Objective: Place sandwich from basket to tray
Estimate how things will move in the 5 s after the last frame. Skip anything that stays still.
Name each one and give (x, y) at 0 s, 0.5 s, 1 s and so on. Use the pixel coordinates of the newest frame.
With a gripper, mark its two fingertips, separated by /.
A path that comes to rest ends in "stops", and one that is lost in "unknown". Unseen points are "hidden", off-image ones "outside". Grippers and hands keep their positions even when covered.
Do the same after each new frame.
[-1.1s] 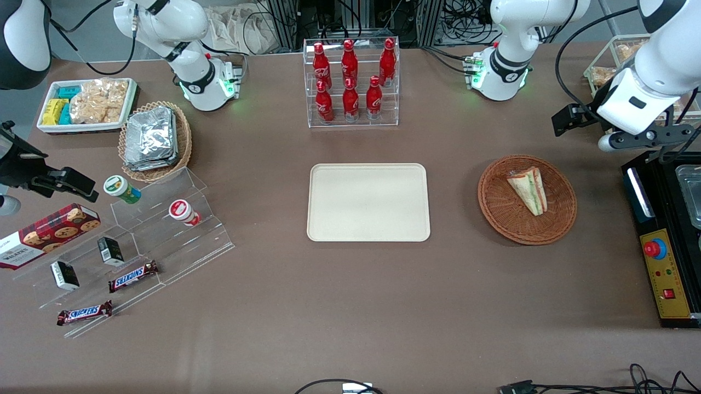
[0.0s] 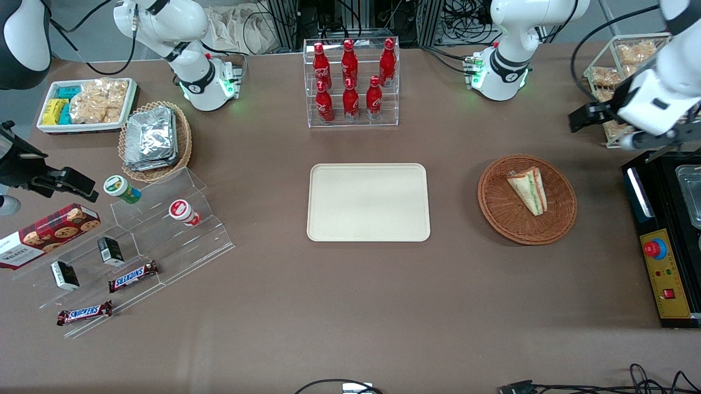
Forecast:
wrapped triangular sandwich: (529, 189) (529, 189) (529, 189) (529, 189) (529, 189) (529, 189) (527, 190) (527, 190) (546, 179) (568, 165) (562, 154)
gripper: (573, 128)/(616, 120) (595, 118)/(636, 106) (572, 152)/(607, 142) (550, 181)/(580, 170) (527, 200)/(553, 188) (518, 197)/(543, 186) (518, 196)/(533, 188) (522, 193)/(527, 190) (534, 185)/(539, 183) (568, 170)/(574, 168) (574, 158)/(581, 157)

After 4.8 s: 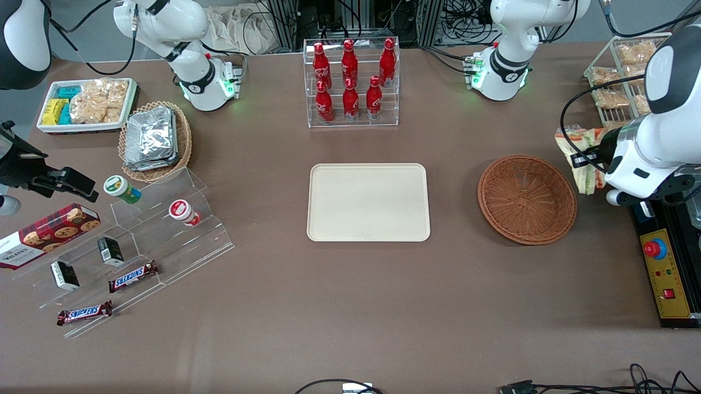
wrapped triangular sandwich: (583, 156) (522, 150) hidden hidden hidden hidden hidden hidden hidden (399, 210) (399, 210)
gripper: (578, 159)/(585, 156) (533, 158)/(540, 157) (434, 154)/(441, 153) (399, 163)/(405, 163) (397, 193)/(402, 193) (400, 209)/(405, 209) (396, 207)/(402, 207) (388, 207)/(413, 207) (389, 209)/(418, 208) (411, 199)/(446, 196) (458, 171)/(499, 167)

